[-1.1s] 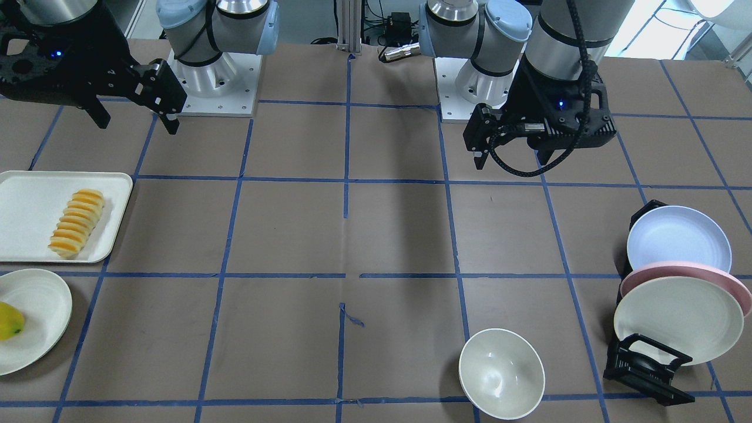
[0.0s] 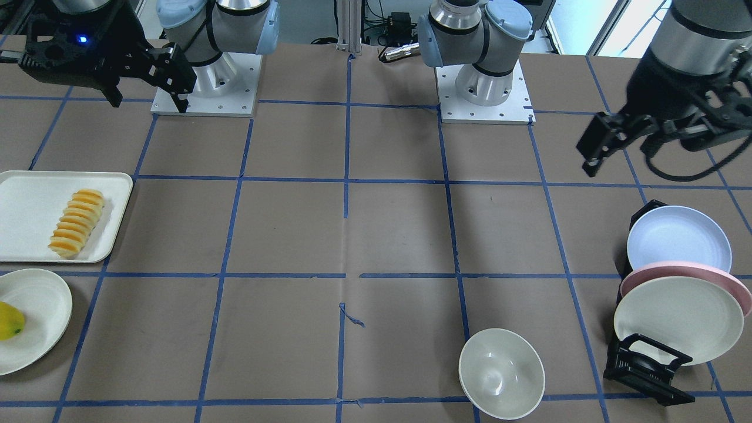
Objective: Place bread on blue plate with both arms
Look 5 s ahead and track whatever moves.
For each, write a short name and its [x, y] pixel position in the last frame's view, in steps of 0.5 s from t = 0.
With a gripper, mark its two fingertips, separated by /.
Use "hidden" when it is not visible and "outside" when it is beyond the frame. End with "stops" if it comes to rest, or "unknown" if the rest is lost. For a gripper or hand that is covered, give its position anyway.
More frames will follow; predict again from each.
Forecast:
ridged yellow bread: [76, 223] [76, 223] [75, 224] [74, 225] [72, 226] [72, 227] [73, 227] [75, 226] [69, 225] [55, 227] [71, 242]
blue plate: [679, 244] [679, 244] [679, 244] [679, 244] [679, 244] [679, 240] [679, 235] [680, 236] [688, 207] [686, 154] [571, 189]
robot's left gripper: [641, 155]/[587, 172] [743, 138]/[709, 169] [750, 161]/[730, 193] [715, 180]/[701, 208] [705, 189]/[694, 212] [700, 199]/[694, 214] [697, 208]/[697, 208] [701, 206]/[701, 206] [722, 182]/[722, 182] [714, 119]/[714, 119] [632, 151]/[632, 151]
robot's right gripper: [183, 110]/[123, 105] [172, 112]/[114, 104] [137, 165]/[90, 159] [100, 189]/[59, 187] [88, 212]/[46, 210] [89, 216]/[46, 215] [95, 217]/[54, 217] [93, 218]/[67, 219] [75, 217]/[69, 218] [64, 218]/[58, 218] [61, 223]/[56, 223]

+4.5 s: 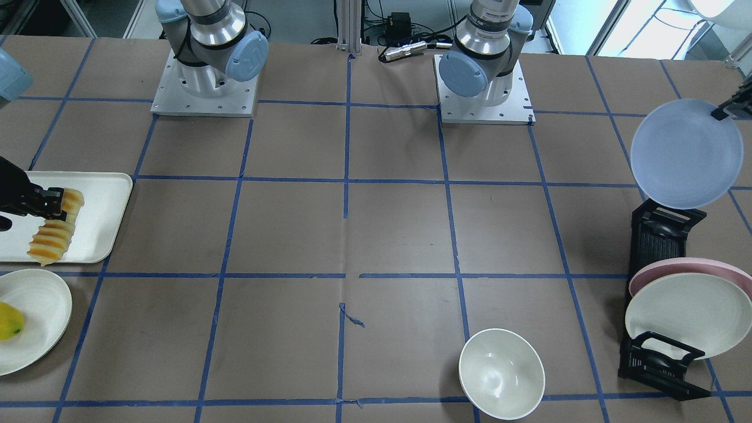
ridged yellow bread: [55, 227] [71, 242] [88, 257] [136, 264] [220, 260] [304, 256] [329, 259] [346, 262] stops
blue plate: [686, 154] [571, 189] [456, 224] [386, 248] [368, 258] [349, 268] stops
robot's left gripper: [714, 119]/[714, 119] [632, 151]/[632, 151] [506, 221]/[506, 221] [419, 245]/[419, 245] [395, 268]/[395, 268] [409, 278]/[382, 272] [453, 253]/[408, 247] [483, 191]/[429, 186] [504, 178]/[445, 173] [518, 182]/[458, 181] [519, 183]/[459, 181]
robot's right gripper: [64, 218]/[58, 218] [61, 223]/[56, 223] [74, 243]/[68, 243] [166, 260]/[161, 259] [263, 257]/[258, 256] [311, 246]/[307, 245] [340, 253]/[335, 252] [351, 253]/[333, 252] [317, 249]/[272, 248] [232, 187]/[176, 185] [212, 162]/[151, 159]

